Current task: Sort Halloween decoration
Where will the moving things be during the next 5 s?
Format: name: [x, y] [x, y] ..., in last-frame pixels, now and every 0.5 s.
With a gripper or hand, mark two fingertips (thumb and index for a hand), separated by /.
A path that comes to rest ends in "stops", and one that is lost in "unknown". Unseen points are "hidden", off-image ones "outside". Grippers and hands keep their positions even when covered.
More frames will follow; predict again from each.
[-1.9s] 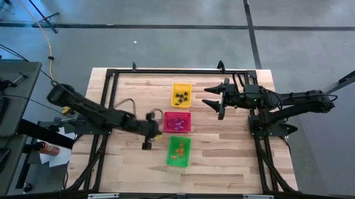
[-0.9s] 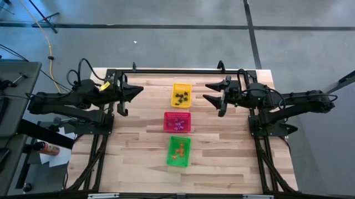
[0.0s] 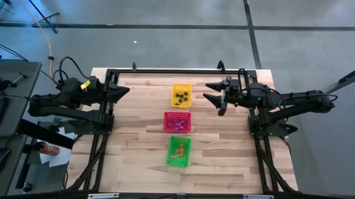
robot's left gripper: [130, 89]/[130, 89] [131, 89]/[131, 89] [130, 86]/[130, 86] [127, 82]/[127, 82] [127, 82]/[127, 82] [129, 83]/[129, 83] [129, 83]/[129, 83] [132, 88]/[132, 88] [133, 89]/[133, 89] [134, 91]/[134, 91] [126, 91]/[126, 91]
robot's right gripper: [203, 94]/[206, 85] [211, 96]/[213, 87] [220, 99]/[220, 99] [224, 104]/[224, 104] [222, 107]/[222, 107] [219, 111]/[219, 111] [218, 118]/[218, 118] [218, 118]/[218, 118] [222, 113]/[222, 113] stops

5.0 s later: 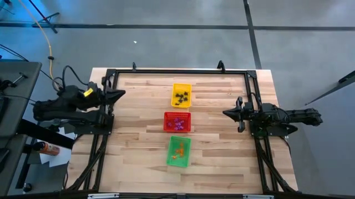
robot's left gripper: [126, 91]/[126, 91] [126, 95]/[126, 95] [129, 100]/[129, 100] [133, 104]/[133, 104] [140, 115]/[140, 115] stops

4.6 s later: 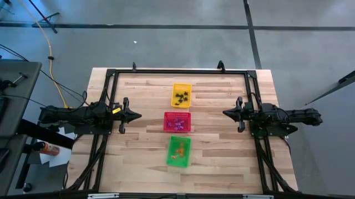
human hand: outside outside [0, 175]/[3, 172] [0, 159]/[5, 155] [0, 155]/[6, 150] stops

